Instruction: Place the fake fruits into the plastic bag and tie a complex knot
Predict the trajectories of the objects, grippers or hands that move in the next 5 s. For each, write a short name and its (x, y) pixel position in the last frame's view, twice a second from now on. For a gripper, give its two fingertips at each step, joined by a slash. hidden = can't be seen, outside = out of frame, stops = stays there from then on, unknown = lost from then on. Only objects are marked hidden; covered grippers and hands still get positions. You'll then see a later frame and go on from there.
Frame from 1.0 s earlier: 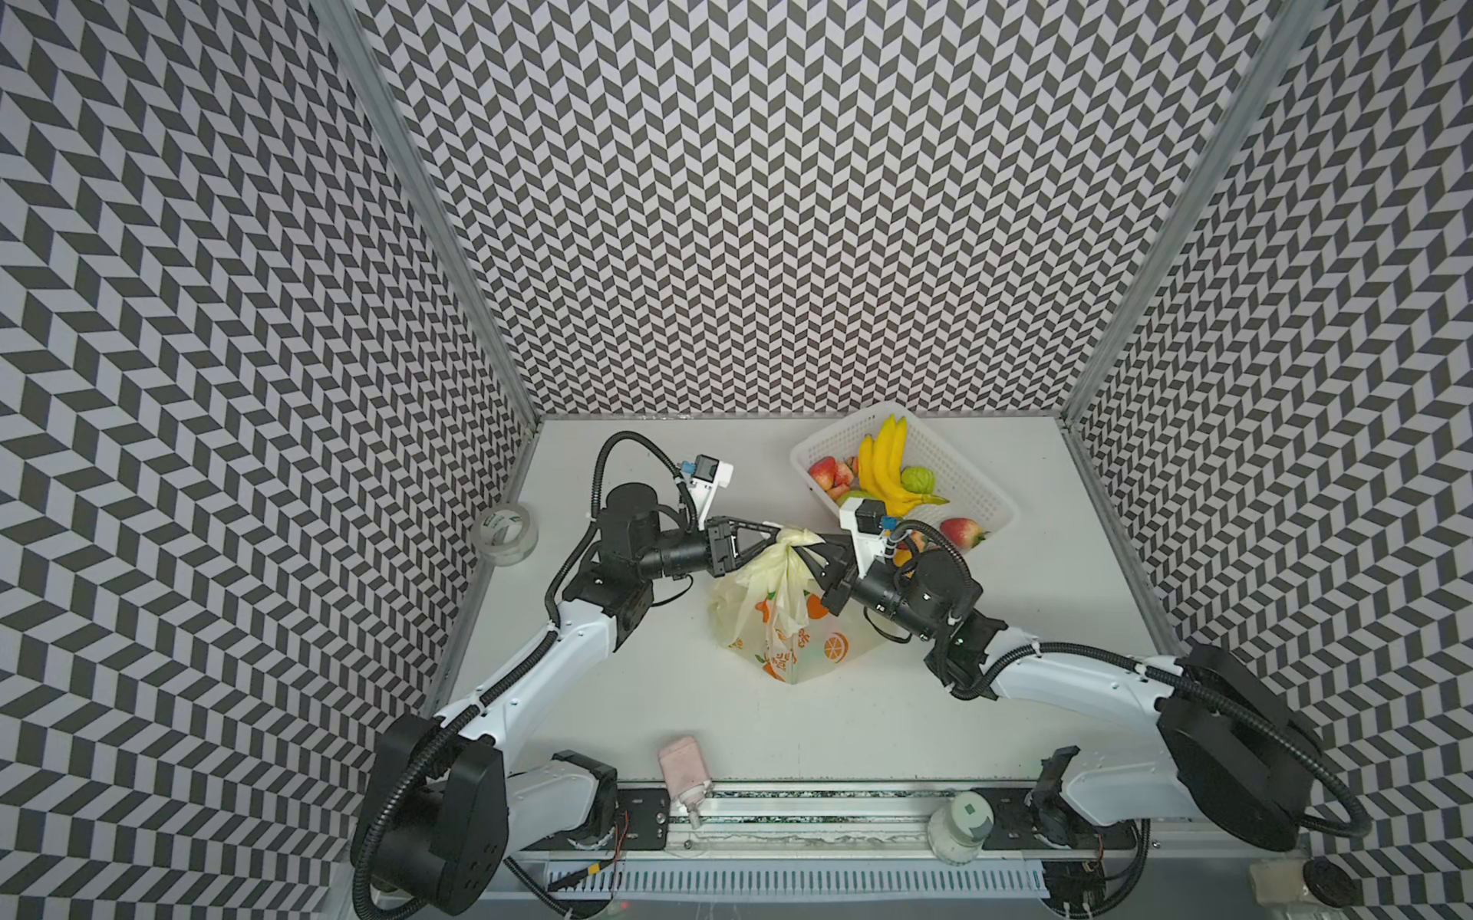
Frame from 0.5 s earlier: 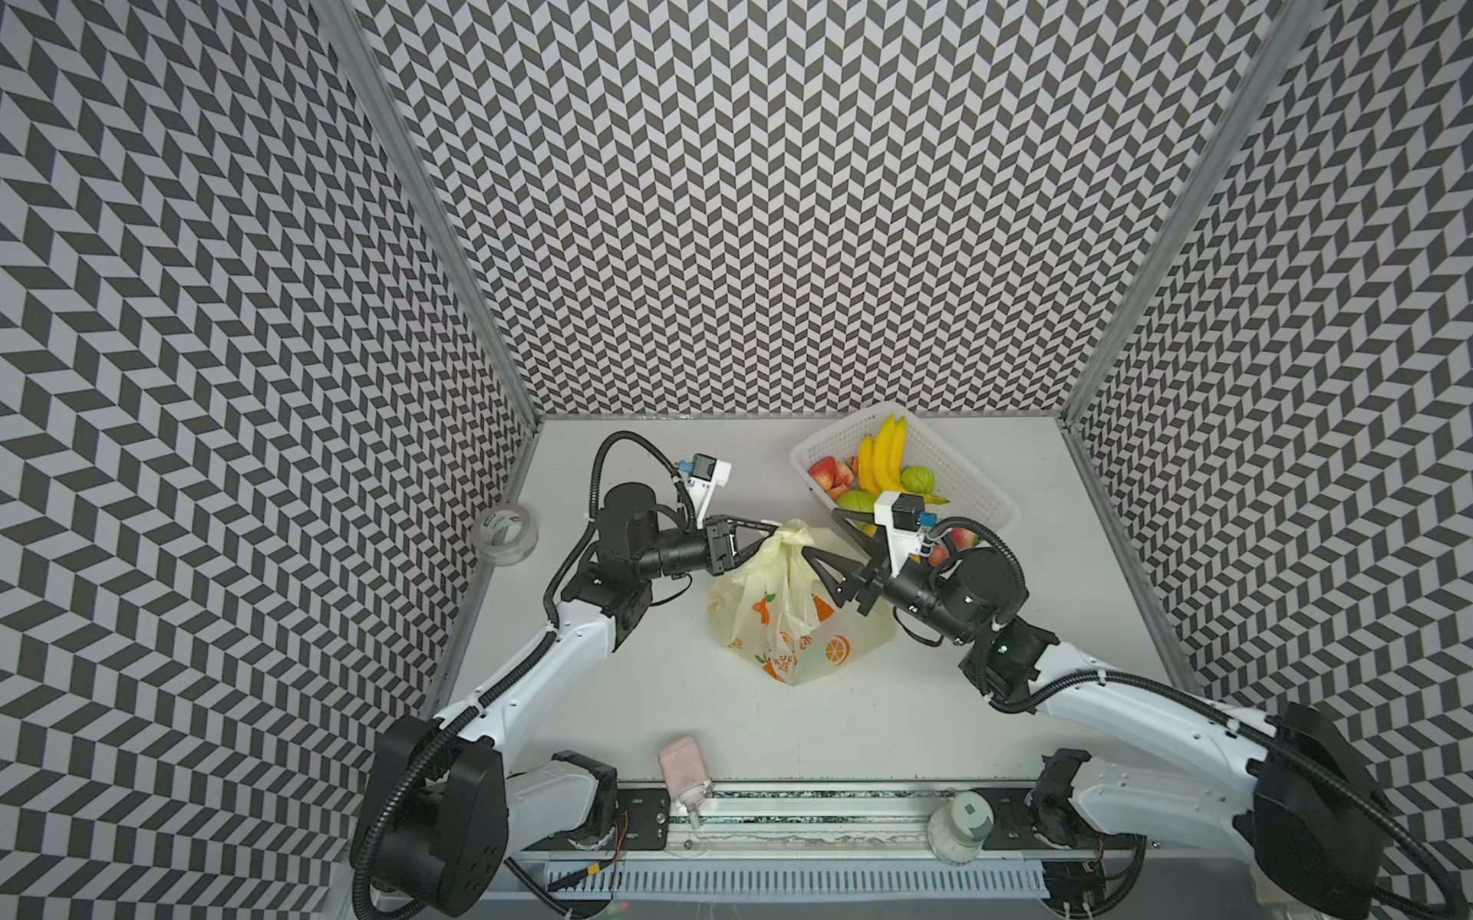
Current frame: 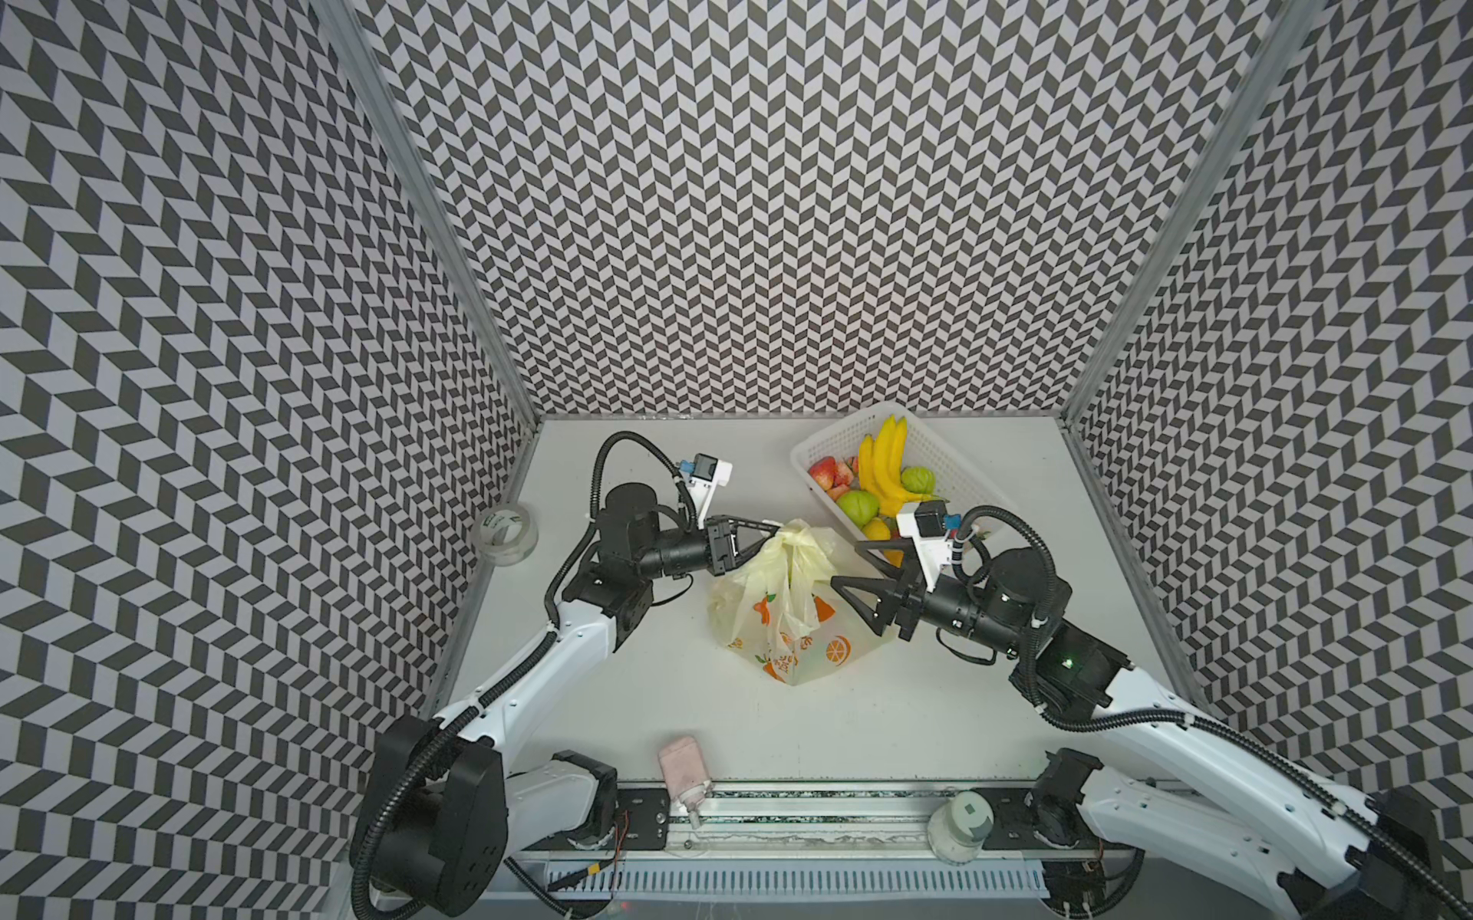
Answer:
robot's left gripper: (781, 532)/(781, 532) (781, 532)/(782, 532) (783, 532)/(783, 532) (764, 514)/(764, 514) (739, 516)/(740, 516) (713, 536)/(714, 536) (694, 553)/(694, 553) (669, 546)/(669, 546) (665, 541)/(684, 537) (602, 502)/(643, 497) (526, 521)/(586, 498)
robot's right gripper: (832, 580)/(854, 548) (818, 586)/(833, 569) (817, 569)/(818, 568) (833, 570)/(835, 569) (852, 579)/(854, 578) (872, 578)/(874, 577) (890, 579)/(892, 579) (915, 579)/(917, 578) (901, 568)/(925, 561) (937, 525)/(988, 518) (1007, 522)/(1071, 535)

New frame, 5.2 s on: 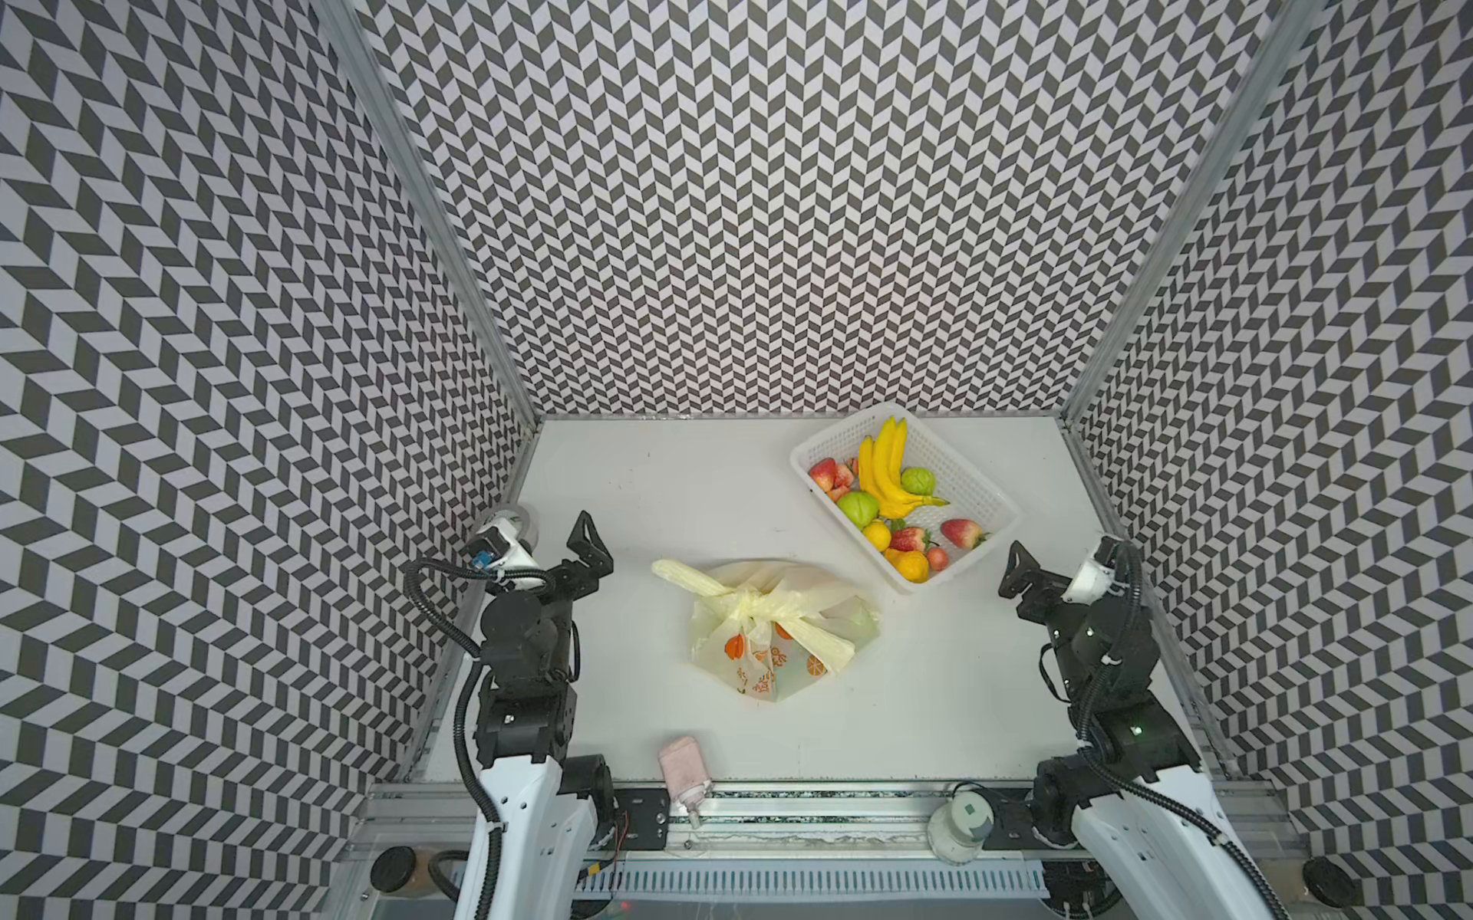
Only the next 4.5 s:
robot's left gripper: (526, 541)/(584, 514) (526, 553)/(582, 524) (528, 550)/(583, 521) (528, 550)/(584, 521) (530, 550)/(585, 521) (534, 551)/(589, 522) (550, 547)/(607, 525) (576, 550)/(636, 545) (603, 535)/(660, 541) (598, 521)/(654, 524)
robot's right gripper: (1016, 544)/(1079, 563) (1017, 570)/(1080, 594) (1004, 560)/(1067, 576) (996, 543)/(1061, 554) (978, 556)/(1041, 563) (986, 518)/(1048, 528) stops

